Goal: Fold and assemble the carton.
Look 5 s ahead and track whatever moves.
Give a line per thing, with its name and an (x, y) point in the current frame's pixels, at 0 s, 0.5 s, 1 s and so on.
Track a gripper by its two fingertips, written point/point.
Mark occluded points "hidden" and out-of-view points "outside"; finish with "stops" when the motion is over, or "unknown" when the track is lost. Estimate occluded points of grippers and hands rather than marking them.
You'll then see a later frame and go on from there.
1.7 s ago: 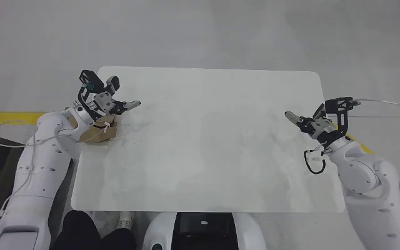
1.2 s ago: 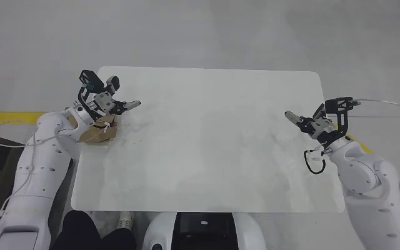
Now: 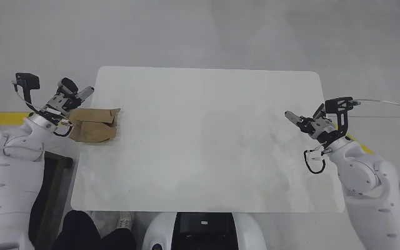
brown cardboard carton: (92, 124) (92, 124) (92, 124) (92, 124) (92, 124) (92, 124) (93, 120) (99, 104) (122, 95) (157, 91) (175, 91)
robot's left gripper: (71, 82)/(93, 89) (53, 87)/(63, 81) (34, 103)/(14, 85) (28, 122)/(19, 100) (57, 137)/(55, 116) (70, 135)/(68, 115) (76, 119)/(74, 110) (76, 98)/(76, 98) (103, 75)/(103, 75) (141, 67)/(141, 67) (173, 73)/(173, 73)

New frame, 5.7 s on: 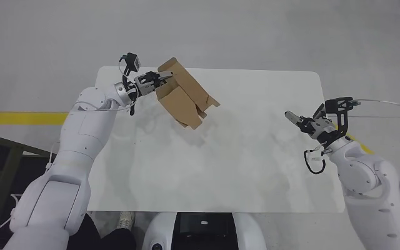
brown cardboard carton: (185, 94) (191, 107) (199, 121) (201, 122) (204, 138) (209, 142) (215, 131) (221, 119) (227, 112) (231, 110) (233, 108)
robot's left gripper: (173, 73)/(173, 73) (182, 85)/(182, 85) (196, 94)/(196, 94) (198, 96)/(198, 96) (205, 111)/(205, 110) (210, 115)/(210, 115) (209, 115)/(209, 115) (197, 102)/(193, 93) (191, 101)/(188, 84) (197, 107)/(196, 89) (201, 109)/(201, 89)
robot's right gripper: (284, 114)/(315, 107) (272, 120)/(300, 111) (238, 130)/(254, 122) (235, 124)/(242, 122) (228, 131)/(231, 132) (225, 130)/(223, 134) (215, 130)/(215, 131) (220, 121)/(220, 121) (245, 103)/(245, 103) (241, 105)/(241, 106) (248, 104)/(248, 105)

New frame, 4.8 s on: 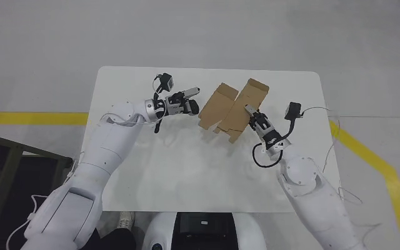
brown cardboard carton: (234, 109) (232, 107) (231, 105) (231, 105) (231, 104) (229, 106) (221, 116) (215, 126) (217, 130) (218, 136) (219, 144)
robot's left gripper: (198, 107)/(198, 89) (207, 112)/(208, 93) (210, 109)/(212, 94) (209, 105)/(211, 95) (211, 103)/(212, 96) (210, 98)/(210, 98) (200, 102)/(200, 102) (199, 118)/(199, 118) (200, 120)/(200, 120) (202, 126)/(202, 125) (203, 132)/(203, 131)
robot's right gripper: (246, 105)/(246, 105) (246, 104)/(246, 104) (240, 104)/(240, 104) (247, 102)/(247, 102) (243, 103)/(243, 103) (245, 99)/(244, 105) (266, 102)/(250, 115) (259, 128)/(244, 132) (258, 124)/(244, 130) (256, 132)/(240, 139) (253, 138)/(237, 147)

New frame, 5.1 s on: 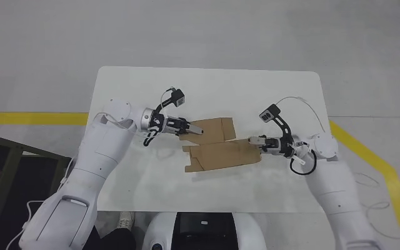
brown cardboard carton: (219, 146) (219, 146) (218, 146) (219, 141) (219, 138) (218, 140) (218, 138) (216, 138) stops
robot's left gripper: (203, 132)/(203, 132) (205, 133)/(205, 133) (204, 132)/(204, 132) (203, 131)/(203, 131) (193, 128)/(193, 115) (191, 126)/(190, 114) (191, 126)/(191, 114) (193, 127)/(193, 113) (193, 128)/(195, 115) (195, 129)/(198, 120) (194, 131)/(197, 124)
robot's right gripper: (251, 140)/(235, 148) (243, 147)/(231, 155) (234, 152)/(229, 155) (232, 153)/(232, 153) (233, 148)/(232, 148) (231, 150)/(231, 150) (231, 148)/(231, 148) (229, 149)/(229, 149) stops

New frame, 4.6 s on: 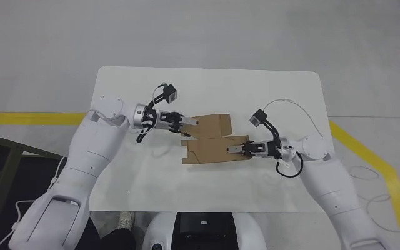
brown cardboard carton: (213, 139) (214, 139) (215, 138) (217, 141) (219, 143) (220, 144) (220, 144) (220, 144) stops
robot's left gripper: (195, 129)/(198, 122) (195, 131)/(197, 125) (197, 128)/(197, 127) (198, 130)/(198, 130) (203, 135)/(203, 135) stops
robot's right gripper: (227, 150)/(227, 150) (228, 149)/(228, 149) (227, 149)/(227, 149) (251, 130)/(244, 133) (245, 133)/(232, 132) (254, 127)/(241, 124) (241, 136)/(227, 134) (248, 129)/(225, 132) (254, 126)/(226, 133) (249, 127)/(222, 135) (242, 129)/(220, 135)

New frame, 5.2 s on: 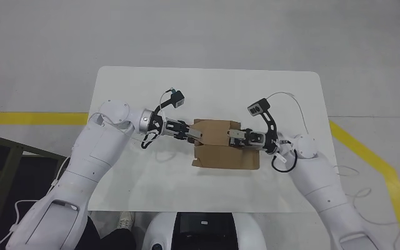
brown cardboard carton: (223, 145) (223, 145) (223, 143) (223, 141) (222, 142) (221, 142) (222, 139) (226, 131) (230, 121) (225, 118) (221, 117)
robot's left gripper: (202, 136)/(203, 136) (203, 136)/(203, 136) (198, 133)/(200, 130) (188, 129)/(190, 119) (191, 125)/(191, 115) (193, 124)/(190, 114) (195, 124)/(192, 114) (194, 124)/(190, 114) (201, 137)/(198, 129) (210, 145)/(209, 136) (208, 138)/(207, 128)
robot's right gripper: (230, 133)/(218, 136) (216, 138)/(214, 139) (217, 137)/(217, 137) (218, 134)/(218, 134) (216, 136)/(216, 136) (215, 136)/(215, 136) (216, 133)/(216, 133) (220, 125)/(220, 125) (225, 113)/(225, 113) (222, 108)/(222, 108) (215, 112)/(215, 113)

